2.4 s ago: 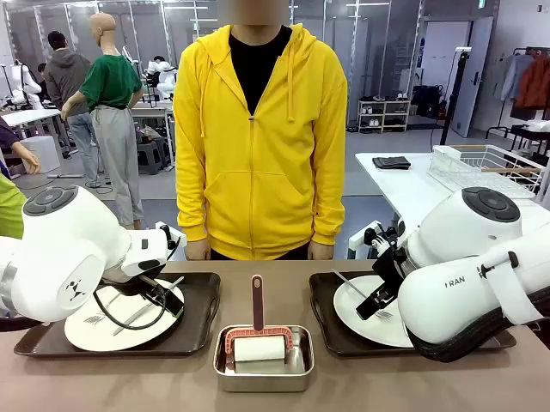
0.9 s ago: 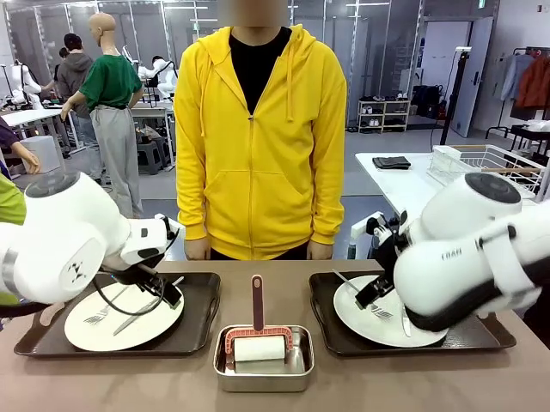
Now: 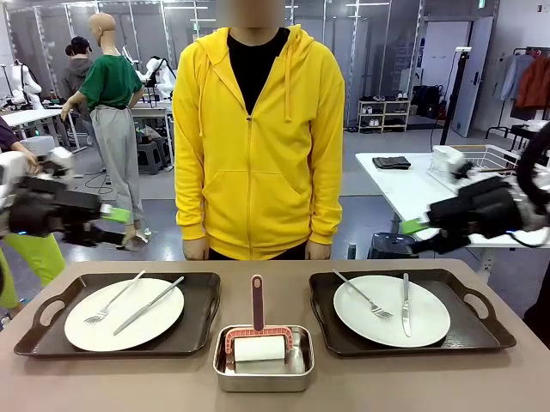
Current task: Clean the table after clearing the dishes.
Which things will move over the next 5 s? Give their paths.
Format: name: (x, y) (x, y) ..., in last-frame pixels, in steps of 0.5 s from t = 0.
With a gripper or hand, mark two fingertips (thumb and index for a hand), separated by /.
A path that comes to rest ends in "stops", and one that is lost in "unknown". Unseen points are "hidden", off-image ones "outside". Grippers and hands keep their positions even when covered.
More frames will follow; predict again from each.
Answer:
dark brown tray: (406, 312) (406, 312) (406, 312) (406, 312) (406, 312) (406, 312) (394, 276) (382, 240) (384, 210) (406, 189) (412, 183)
white plate: (391, 311) (391, 311) (391, 311) (391, 311) (391, 311) (391, 311) (383, 275) (375, 239) (379, 209) (401, 187) (411, 183)
silver fork: (363, 296) (363, 296) (363, 296) (363, 296) (363, 296) (363, 296) (360, 266) (356, 236) (367, 209) (398, 188) (409, 184)
silver knife: (407, 306) (407, 306) (407, 306) (407, 306) (407, 306) (407, 306) (395, 270) (383, 234) (383, 203) (399, 182) (409, 179)
hand on the left: (206, 260)/(201, 267) (204, 259)/(199, 267) (206, 259)/(201, 267) (227, 263)/(221, 273) (272, 274)/(265, 288) (318, 284)/(309, 303) (327, 254)/(323, 277) (336, 225)/(336, 251) (359, 200)/(362, 226) (404, 183)/(408, 202) (419, 185)/(423, 196)
hand on the right: (307, 259)/(313, 267) (306, 259)/(312, 267) (305, 258)/(310, 266) (331, 261)/(338, 269) (398, 271)/(409, 280) (465, 281)/(480, 291) (429, 243)/(443, 252) (393, 205)/(406, 214) (373, 176)/(384, 183) (378, 160)/(382, 166) outside
robot's left gripper: (125, 219)/(124, 239) (4, 233)/(1, 259) outside outside stops
robot's right gripper: (413, 251)/(408, 230) outside outside outside outside outside outside outside outside (543, 256)/(534, 230) (426, 223)/(412, 216)

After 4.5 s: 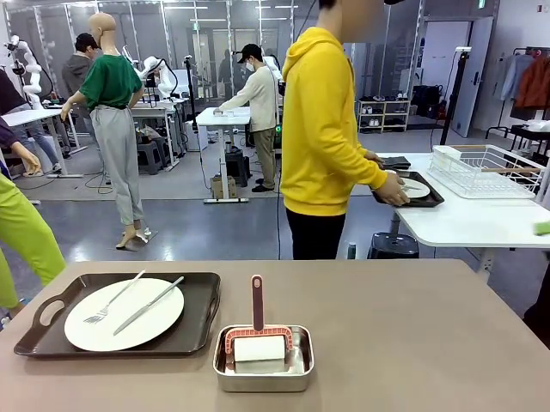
dark brown tray: (406, 189) (412, 183) (416, 183) stops
white plate: (401, 187) (411, 183) (415, 183) (415, 183) (415, 183) (415, 183) (415, 183) (415, 183) (415, 183) hidden hidden
silver fork: (398, 188) (409, 184) hidden (410, 184) hidden hidden hidden hidden hidden hidden hidden
silver knife: (399, 182) (409, 179) (412, 179) (412, 179) (412, 179) (412, 179) (412, 179) (412, 179) hidden hidden hidden
dark grey cloth: (391, 162) (391, 162) hidden hidden hidden hidden (412, 145) hidden hidden hidden hidden
hand on the left: (404, 183)/(408, 202) (419, 185)/(423, 196) outside (414, 180)/(412, 186) outside outside (412, 139)/(410, 146) outside outside outside outside
robot's right gripper: (543, 256)/(534, 230) (426, 223)/(412, 216) (351, 231)/(339, 243) (338, 244)/(329, 260) (338, 244)/(329, 260) (308, 247)/(314, 266) (276, 259)/(287, 277) (263, 279)/(275, 294) (252, 287)/(261, 299) (252, 296)/(261, 307) (255, 312)/(256, 313)

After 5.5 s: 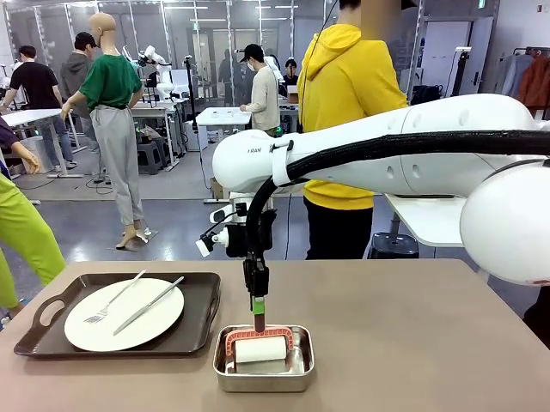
pink lint roller: (260, 334) (262, 323) (288, 286) (343, 278) (354, 288) (360, 291) (354, 296) (351, 312) (360, 319) (379, 320) (415, 320)
silver knife: hidden hidden (412, 179) hidden hidden hidden (414, 134) (406, 137) (413, 131) (443, 129) (449, 147)
dark grey cloth: hidden hidden hidden hidden hidden (401, 148) (398, 144) (409, 143) (397, 138) (390, 143) (387, 148)
hand on the left: outside outside (398, 178)/(402, 182) outside outside (400, 142)/(397, 152) (409, 135)/(407, 142) (399, 140)/(396, 148) (409, 135)/(405, 144) (445, 129)/(442, 138) (454, 138)/(450, 148)
hand on the right: outside outside outside outside outside outside outside (404, 138)/(410, 143) (392, 144)/(395, 149) (385, 141)/(389, 146) outside
robot's right gripper: (256, 311)/(258, 314) (255, 301)/(256, 304) (285, 258)/(284, 262) (353, 258)/(347, 259) (376, 275)/(369, 273) (376, 274)/(369, 272) (371, 281)/(364, 277) (369, 297)/(362, 292) (377, 306)/(371, 301) (395, 308)/(389, 303) (435, 305)/(427, 301)

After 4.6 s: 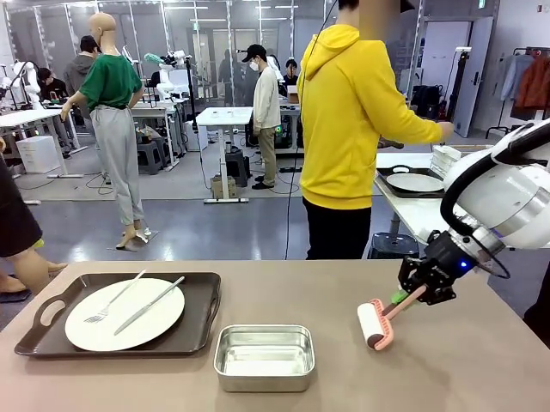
pink lint roller: (382, 320) (424, 320) (459, 322) (478, 316) (473, 301) (473, 297) (473, 297) (447, 284) (387, 261) (344, 276) (301, 292)
white plate: (415, 183) (415, 183) (415, 183) (414, 180) (408, 164) (408, 158) (411, 157) (407, 152) (407, 149) hidden hidden
silver knife: (449, 129) (449, 151) hidden hidden hidden hidden hidden hidden hidden hidden hidden
dark grey cloth: (388, 144) (387, 149) hidden hidden (407, 147) (407, 147) (407, 146) (415, 140) (413, 139) hidden hidden
hand on the left: (452, 128)/(449, 137) (455, 141)/(450, 151) (449, 164)/(443, 174) (423, 179)/(426, 188) (413, 165)/(411, 173) (409, 155)/(405, 163) (412, 153)/(408, 162) (407, 149)/(402, 159) outside outside outside
hand on the right: (384, 140)/(388, 146) outside outside outside outside (396, 139)/(404, 144) outside (398, 135)/(409, 140) outside outside outside
robot's right gripper: (402, 307)/(395, 302) (443, 305)/(435, 301) (480, 305)/(471, 301) (493, 293)/(483, 291) (485, 275)/(475, 274) (490, 278)/(480, 276) (489, 278)/(479, 276) (476, 269)/(467, 268) (385, 237)/(381, 241) (289, 258)/(287, 265) (274, 282)/(272, 288)

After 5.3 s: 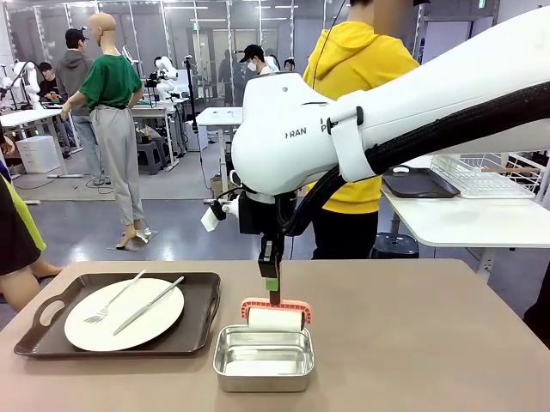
pink lint roller: (276, 301) (272, 314) (268, 327) (270, 331) stops
hand on the left: outside outside outside outside (372, 220)/(363, 227) (371, 219)/(361, 225) (367, 218)/(358, 224) (348, 224)/(338, 229) (281, 238)/(273, 243) (246, 240)/(240, 245) (247, 239)/(241, 243)
hand on the right: outside outside outside outside outside outside outside (350, 203)/(352, 207) (337, 216)/(338, 222) (329, 230)/(329, 237) (335, 242)/(335, 250)
robot's right gripper: (274, 282)/(272, 289) (271, 286)/(269, 293) (263, 305)/(263, 311) (268, 307)/(267, 316) (269, 296)/(268, 315) (270, 290)/(270, 313) (270, 290)/(270, 313) (270, 290)/(270, 313) (279, 267)/(273, 284) (338, 249)/(323, 237) (449, 256)/(446, 228)

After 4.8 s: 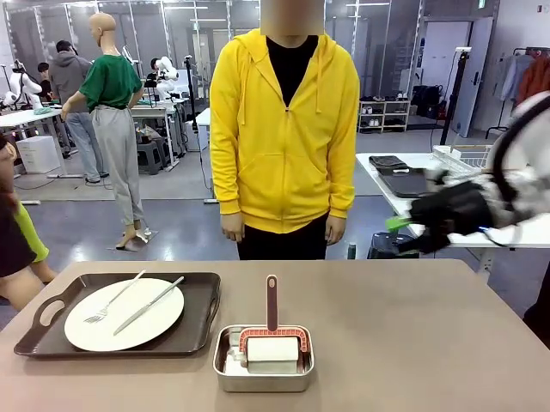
dark brown tray: (125, 315) (125, 315) (125, 315) (125, 315) (125, 315) (162, 294) (254, 250) (329, 215) (385, 191) (410, 181) (415, 180)
white plate: (125, 314) (125, 314) (125, 314) (125, 314) (125, 314) (161, 294) (252, 248) (327, 213) (384, 188) (407, 178) (409, 178)
silver fork: (113, 300) (113, 300) (113, 300) (113, 300) (113, 300) (146, 283) (233, 245) (311, 213) (376, 188) (403, 178) (405, 178)
silver knife: (148, 306) (148, 306) (148, 306) (148, 306) (148, 306) (173, 290) (258, 247) (331, 212) (387, 186) (410, 175) (411, 175)
hand on the left: (242, 237)/(236, 241) (247, 241)/(241, 246) (209, 246)/(202, 250) (122, 255)/(106, 258) (72, 283)/(55, 296) (96, 268)/(82, 284) (193, 236)/(187, 255) (294, 209)/(294, 228) (390, 187)/(392, 203) (427, 180)/(428, 193) (424, 182)/(424, 192)
hand on the right: (327, 239)/(327, 245) (341, 247)/(340, 255) (325, 251)/(323, 259) (273, 253)/(268, 266) (227, 277)/(230, 302) (245, 260)/(245, 286) (303, 221)/(308, 239) outside outside outside outside
robot's left gripper: outside outside outside outside outside outside outside (30, 227)/(12, 239) (140, 221)/(126, 205) (196, 247)/(191, 224) (195, 245)/(190, 222)
robot's right gripper: (397, 250)/(390, 226) (526, 279)/(526, 246) outside stops

